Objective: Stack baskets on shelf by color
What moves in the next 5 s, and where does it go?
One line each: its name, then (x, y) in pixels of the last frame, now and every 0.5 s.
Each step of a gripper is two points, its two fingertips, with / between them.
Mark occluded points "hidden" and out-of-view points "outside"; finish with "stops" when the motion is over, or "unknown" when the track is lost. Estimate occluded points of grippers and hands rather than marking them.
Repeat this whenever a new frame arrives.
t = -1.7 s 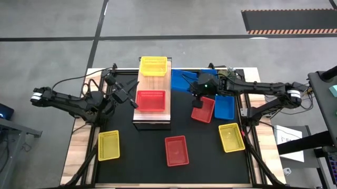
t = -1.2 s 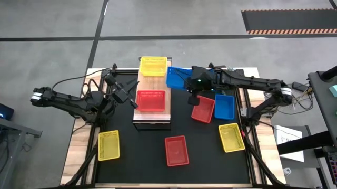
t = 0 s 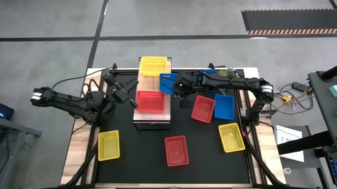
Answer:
blue plastic basket: (172, 84) (177, 87) (177, 84) (174, 81) (173, 82) (172, 83) (175, 86) (177, 90) (180, 93) (179, 93) (182, 91)
right gripper: (176, 88)/(177, 86) (178, 88)/(178, 86) (177, 87)/(177, 85) (174, 87)/(175, 85) (171, 87)/(171, 85) (169, 88)/(170, 86) (173, 91)/(174, 89) (177, 94)/(178, 92) (180, 97)/(181, 95) (180, 98)/(181, 96) (185, 95)/(186, 93)

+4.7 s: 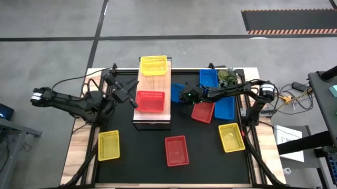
blue plastic basket: (179, 94) (184, 89) (177, 87) (171, 86) (165, 85) (163, 83) (162, 81) stops
left gripper: (139, 81)/(136, 78) (139, 81)/(136, 78) (140, 81)/(137, 78) (140, 82)/(138, 78) (141, 82)/(138, 79) (141, 82)/(138, 79) (141, 83)/(139, 79) (143, 86)/(141, 82) (150, 96)/(147, 93) stops
right gripper: (180, 98)/(181, 96) (189, 93)/(189, 91) (183, 93)/(184, 91) (178, 92)/(178, 90) (173, 91)/(173, 89) (171, 89)/(171, 87) (170, 87)/(170, 84) (175, 87)/(175, 79) (186, 86)/(187, 78) (179, 89)/(179, 82) (173, 90)/(173, 85)

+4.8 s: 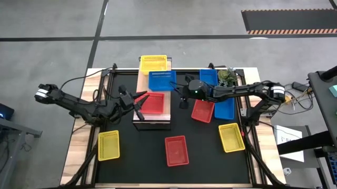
blue plastic basket: (162, 81) (158, 81) (153, 82) stops
left gripper: (150, 94)/(147, 91) (148, 94)/(146, 90) (139, 87)/(136, 82) (142, 87)/(139, 84) (137, 83)/(136, 81) (140, 83)/(139, 80) (141, 82)/(139, 80) (140, 83)/(139, 81) (137, 84)/(135, 81) stops
right gripper: (175, 90)/(175, 85) (170, 90)/(171, 86) (166, 89)/(166, 87) (182, 90)/(182, 87) (190, 100)/(191, 91) (190, 103)/(192, 94) stops

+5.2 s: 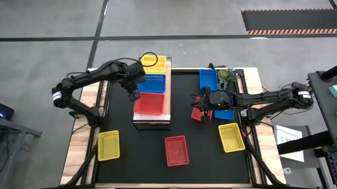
left gripper: (138, 86)/(137, 83) (134, 95)/(133, 93) (138, 99)/(137, 96) (139, 100)/(138, 97) (152, 103)/(151, 101) (153, 100)/(152, 98) (150, 95)/(149, 93) stops
right gripper: (191, 104)/(192, 96) (191, 104)/(192, 96) (191, 104)/(192, 96) (191, 105)/(193, 95) (191, 104)/(193, 89) (194, 95)/(197, 83) (197, 85)/(201, 77) (201, 82)/(203, 79) (200, 86)/(202, 84) stops

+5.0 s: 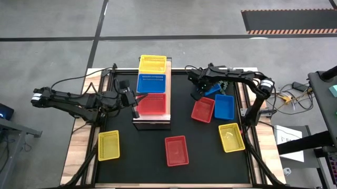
blue plastic basket: (207, 84) (202, 84) (191, 79) (181, 73) (171, 68) (160, 72) (153, 77) (153, 81) stops
left gripper: (148, 95)/(147, 93) (148, 95)/(147, 93) (146, 93)/(145, 92) (144, 91)/(143, 90) (142, 89)/(141, 88) (140, 88)/(139, 86) (139, 87)/(138, 85) (139, 87)/(138, 86) (139, 88)/(138, 86) (139, 88)/(138, 86) (140, 93)/(139, 90)
right gripper: (199, 87)/(201, 85) (194, 87)/(195, 85) (189, 82)/(190, 80) (183, 78)/(184, 75) (178, 73)/(179, 71) (167, 77)/(168, 75) (161, 80)/(162, 78) (161, 82)/(161, 80) (162, 83)/(162, 79) (162, 83)/(163, 79) (165, 84)/(166, 79)

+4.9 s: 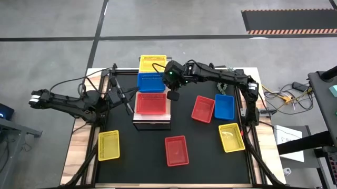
yellow plastic basket: (109, 145) (109, 145) (109, 145) (109, 145) (109, 145) (109, 145) (109, 145) (107, 143) (104, 140) (101, 137) (108, 140)
left gripper: (139, 89)/(138, 87) (146, 108)/(145, 106) (153, 128)/(153, 124) (138, 135)/(140, 132) (122, 143)/(127, 139) (116, 145)/(121, 142) (117, 145)/(120, 143) (115, 143)/(117, 142) (112, 141)/(114, 140) (110, 141)/(111, 139) (115, 146)/(117, 144)
right gripper: (163, 84)/(163, 79) (174, 86)/(176, 79) (185, 88)/(190, 79) (186, 89)/(190, 80) (187, 90)/(190, 81) (187, 95)/(189, 84) (186, 102)/(188, 89) (187, 104)/(190, 91) (187, 106)/(192, 94) (189, 109)/(193, 96) (189, 109)/(193, 96)

